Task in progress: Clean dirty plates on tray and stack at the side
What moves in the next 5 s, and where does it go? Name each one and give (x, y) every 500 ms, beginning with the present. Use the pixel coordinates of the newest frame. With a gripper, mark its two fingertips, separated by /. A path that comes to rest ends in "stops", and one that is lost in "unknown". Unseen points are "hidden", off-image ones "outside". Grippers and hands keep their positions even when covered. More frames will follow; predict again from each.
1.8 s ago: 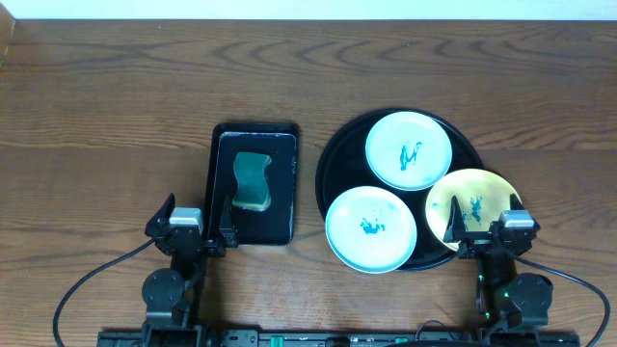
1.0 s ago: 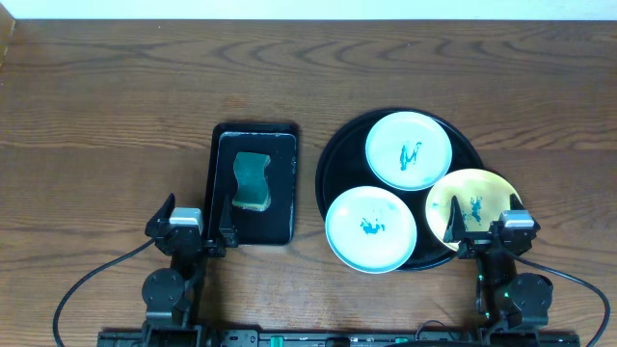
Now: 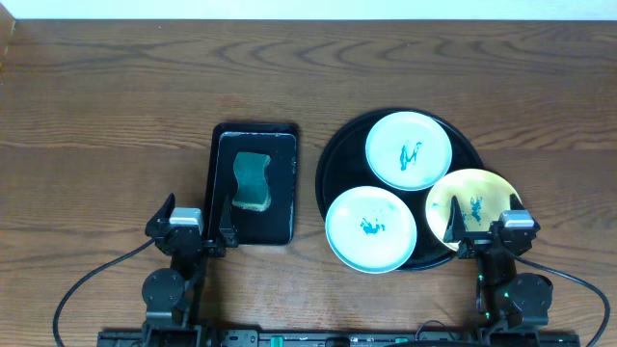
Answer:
robot's left gripper: (174, 198)/(225, 198) (174, 198)/(225, 198) (174, 198)/(225, 198) (174, 198)/(225, 198) (176, 200)/(225, 198) (181, 202)/(229, 196) (185, 215)/(234, 207) (189, 213)/(237, 204) (205, 188)/(247, 178) (225, 178)/(262, 173) (232, 177)/(262, 173)
robot's right gripper: (454, 198)/(508, 197) (454, 198)/(508, 197) (454, 198)/(508, 197) (455, 197)/(508, 196) (457, 194)/(510, 194) (457, 199)/(509, 200) (441, 197)/(490, 196) (429, 197)/(475, 194) (421, 203)/(463, 200) (417, 211)/(454, 212) (417, 212)/(453, 213)

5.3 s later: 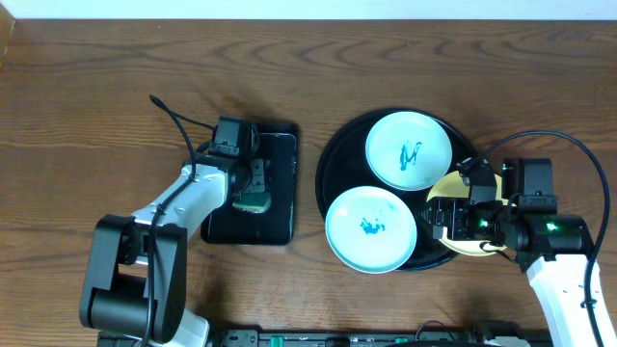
green and yellow sponge: (252, 184) (250, 185) (248, 186) (247, 187) (246, 188) (245, 189) (245, 188) (247, 184) (250, 169) stops
robot's left gripper: (240, 181)/(255, 180) (242, 185)/(245, 185) (242, 183)/(245, 182) (241, 183)/(246, 182) (236, 187)/(249, 185) (232, 190)/(252, 187) (240, 192)/(249, 191) (241, 184)/(244, 184) (245, 169)/(248, 169) stops
robot's right gripper: (417, 212)/(452, 213) (409, 222)/(430, 220) (402, 230)/(420, 230) (404, 230)/(411, 231) (405, 219)/(405, 219) stops

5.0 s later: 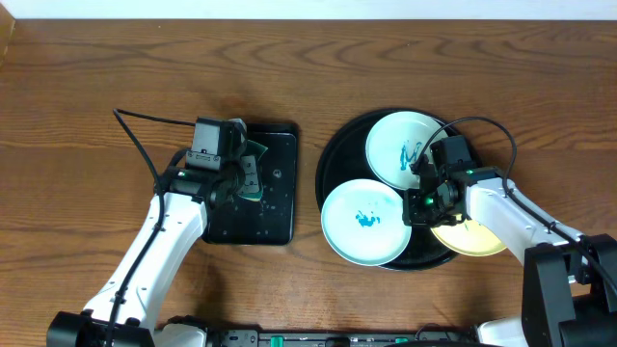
green and yellow sponge: (250, 171) (250, 171) (250, 171) (254, 172) (258, 173) (261, 166) (263, 148) (260, 130) (243, 113) (246, 156) (264, 179)
robot's left gripper: (245, 172)/(248, 171) (245, 172)/(248, 171) (246, 172)/(248, 171) (250, 173)/(253, 171) (256, 174)/(258, 172) (257, 175)/(259, 172) (270, 149)/(272, 147) (255, 131)/(258, 130) (237, 117)/(240, 116) (243, 153)/(246, 152) (246, 191)/(248, 190)

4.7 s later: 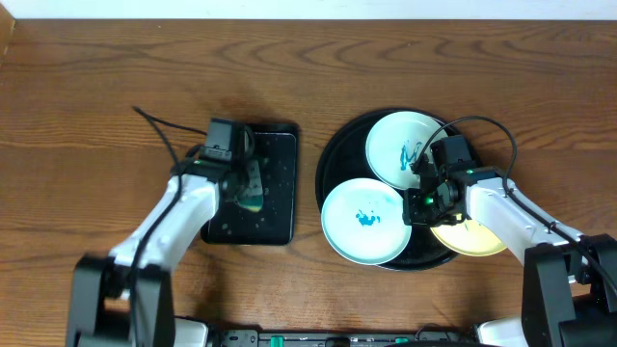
green and yellow sponge: (249, 183) (274, 176) (308, 174) (357, 187) (353, 184) (356, 186) (360, 193) (366, 188) (377, 195) (369, 208) (364, 196)
robot's left gripper: (246, 183)/(248, 182) (246, 186)/(248, 185) (312, 170)/(315, 170) (363, 196)/(366, 196) (353, 201)/(356, 201) (372, 186)/(375, 185) (355, 198)/(358, 198) (367, 184)/(370, 184) (382, 196)/(385, 196) (364, 213)/(367, 213) (356, 176)/(359, 176)

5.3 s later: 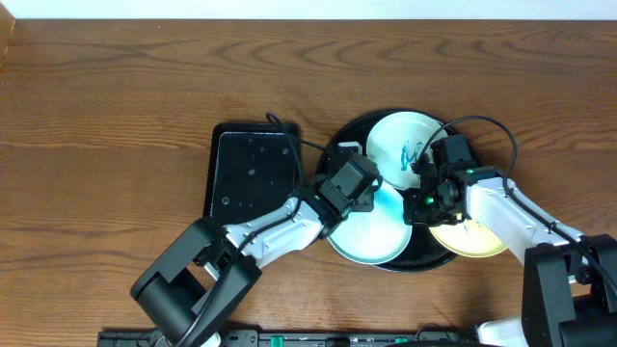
green and yellow sponge: (361, 187) (357, 189) (354, 190) (351, 192) (330, 193) (316, 198) (311, 200) stops
light blue plate: (368, 221) (370, 218) (371, 216) (372, 213) (363, 212) (356, 226) (353, 230) (361, 215) (381, 199) (392, 193) (382, 185)
light blue plate: (410, 150) (410, 151) (410, 152) (410, 152) (405, 154) (397, 158) (392, 161) stops
round black tray: (400, 190) (400, 191) (401, 191) (401, 192) (398, 194) (392, 198) (388, 201) stops
robot's left gripper: (358, 187)/(361, 187) (377, 229)/(380, 229) (347, 181)/(350, 180) (352, 197)/(354, 196) (335, 190)/(337, 190) (307, 201)/(311, 200) stops
robot's right gripper: (406, 216)/(406, 216) (407, 216)/(407, 216) (406, 214)/(406, 214) (409, 213)/(412, 214) (405, 217)/(406, 217) (397, 224)/(397, 224) (388, 232)/(388, 232) (406, 210)/(406, 210) (430, 192)/(430, 192) (435, 188)/(435, 188) (418, 177)/(418, 177)

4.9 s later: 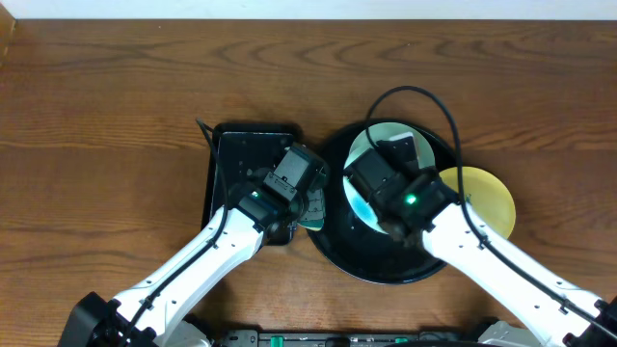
light blue plate: (383, 188) (380, 173) (421, 161) (462, 148) (522, 144) (557, 170) (547, 182) stops
yellow plate: (468, 211) (468, 211) (468, 211) (468, 211) (468, 211) (468, 211) (468, 211) (466, 209) (456, 200) (446, 190) (405, 204)
robot's right gripper: (421, 180)/(421, 180) (416, 169)/(416, 169) (416, 169)/(416, 169) (461, 158)/(461, 158) (556, 173)/(556, 173) (587, 206)/(587, 206) (564, 184)/(579, 211) (519, 193)/(544, 227) (502, 215)/(511, 224) (485, 212)/(485, 212) (444, 219)/(444, 219)

